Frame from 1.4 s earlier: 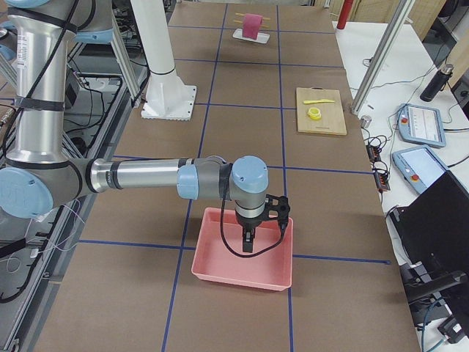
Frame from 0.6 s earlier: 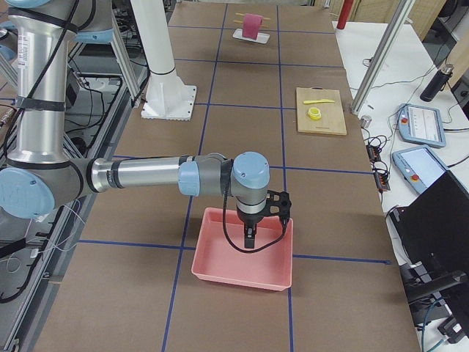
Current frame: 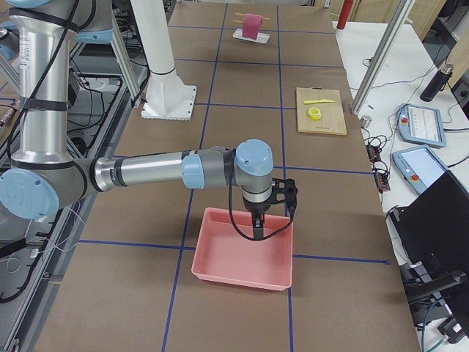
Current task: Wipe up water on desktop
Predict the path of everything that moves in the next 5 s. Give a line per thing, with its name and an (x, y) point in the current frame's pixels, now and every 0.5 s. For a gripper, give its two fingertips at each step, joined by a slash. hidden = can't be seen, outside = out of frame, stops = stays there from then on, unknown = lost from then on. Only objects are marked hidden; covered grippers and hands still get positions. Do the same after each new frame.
pink cloth: (251, 26) (251, 26) (251, 26) (251, 26) (251, 26) (251, 26) (251, 26) (252, 25) (258, 21) (264, 16) (275, 22)
robot's left gripper: outside outside outside (266, 0)/(262, 6) (261, 11)/(258, 15) (260, 15)/(258, 18) (259, 16)/(258, 18) (259, 17)/(259, 17) (259, 15)/(259, 16) (268, 5)/(268, 5) (281, 8)/(281, 8)
robot's right gripper: (259, 208)/(259, 234) (263, 203)/(266, 229) (266, 200)/(269, 226) (266, 201)/(268, 227) (264, 202)/(267, 228) (264, 203)/(266, 229) (264, 204)/(266, 229) (264, 206)/(266, 231) (264, 205)/(266, 230) (269, 196)/(274, 221) (275, 168)/(282, 191)

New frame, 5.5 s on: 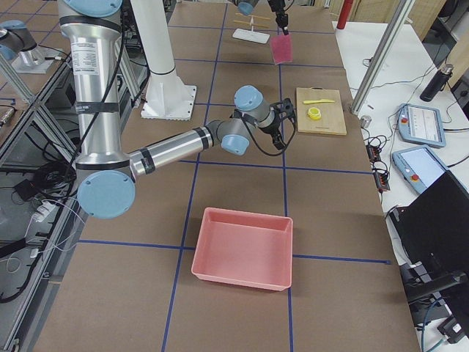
pink cloth: (281, 49) (276, 59) (271, 69) (265, 77) (261, 75) (256, 74) (255, 73) (255, 72) (255, 72) (257, 76) (261, 80)
robot's left gripper: (286, 35)/(286, 35) (285, 54)/(285, 54) (279, 61)/(279, 61) (270, 64)/(270, 64) (263, 59)/(263, 59) (260, 60)/(261, 60) (260, 61)/(260, 60) (259, 58)/(259, 58) (259, 59)/(259, 59) (258, 59)/(262, 58) (263, 53)/(270, 52)
robot's right gripper: (278, 128)/(284, 146) (267, 94)/(275, 109) (254, 82)/(262, 93) (252, 83)/(261, 90) (252, 85)/(260, 91) (254, 85)/(259, 90) (253, 86)/(258, 90) (253, 88)/(257, 91) (255, 90)/(256, 91) (257, 89)/(257, 89) (264, 87)/(264, 88)

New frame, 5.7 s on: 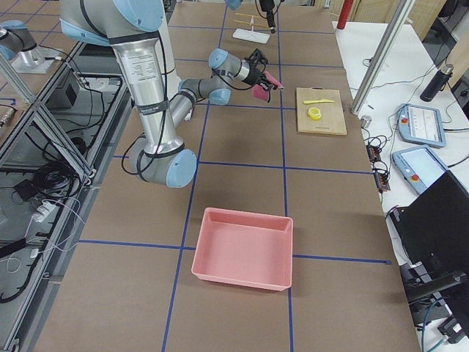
pink cloth: (265, 87) (263, 96) (262, 105) (267, 124) (273, 146) (277, 146) (279, 138) (274, 123) (269, 108) (258, 118) (247, 135)
robot's left gripper: (274, 29)/(273, 35) outside/(278, 7) outside stops
robot's right gripper: (276, 88)/(276, 88) (275, 90)/(275, 90) (268, 105)/(269, 105) (273, 133)/(273, 133) (278, 154)/(278, 154) (288, 158)/(288, 158) (282, 138)/(282, 138) (273, 113)/(273, 113) (265, 109)/(265, 110) (248, 125)/(248, 125) (238, 142)/(238, 143)

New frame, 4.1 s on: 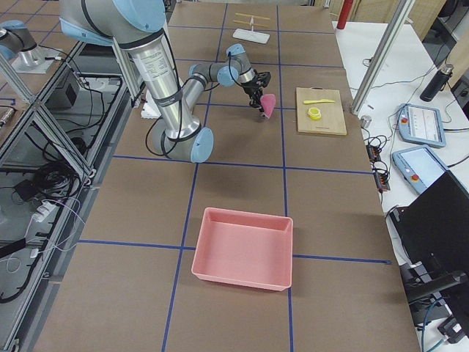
pink cloth: (267, 105) (256, 122) (245, 139) (245, 132) (249, 118) (250, 106) (249, 108) (254, 128) (259, 146) (258, 129) (257, 112)
robot's right gripper: (262, 112)/(262, 113) (246, 128)/(246, 129) (237, 146)/(237, 146) (245, 153)/(245, 154) (255, 131)/(255, 132) (247, 103)/(246, 103) (245, 114)/(245, 114) (252, 136)/(252, 136) (257, 153)/(257, 154) (251, 141)/(251, 141) (251, 114)/(251, 114)

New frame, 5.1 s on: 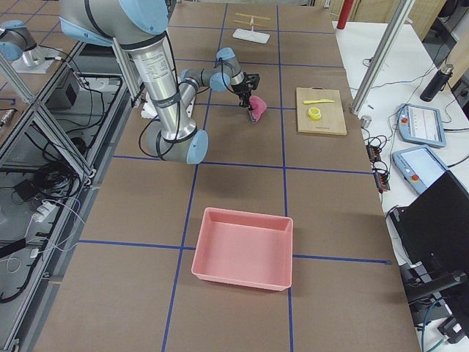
pink cloth: (256, 109) (259, 96) (263, 93) (274, 114) (259, 163) (241, 212) (226, 243) (217, 258) stops
robot's right gripper: (251, 110)/(251, 110) (252, 93)/(252, 93) (257, 94)/(257, 94) (268, 116)/(268, 116) (261, 161)/(261, 162) (231, 221)/(231, 222) (212, 246)/(214, 253) (213, 239)/(218, 261) (233, 215)/(236, 240) (219, 214)/(220, 239) (213, 224)/(214, 250)

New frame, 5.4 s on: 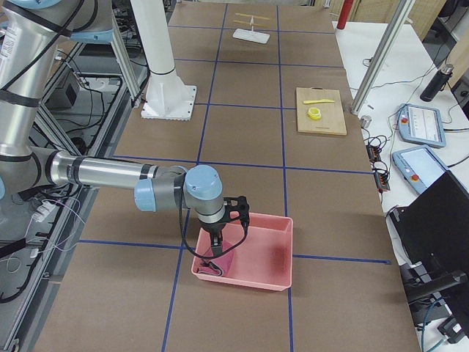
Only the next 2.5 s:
robot's right gripper: (218, 225)/(220, 251) (234, 217)/(236, 242) (236, 216)/(237, 242) (236, 216)/(237, 241) (237, 212)/(238, 237) (237, 210)/(239, 235)

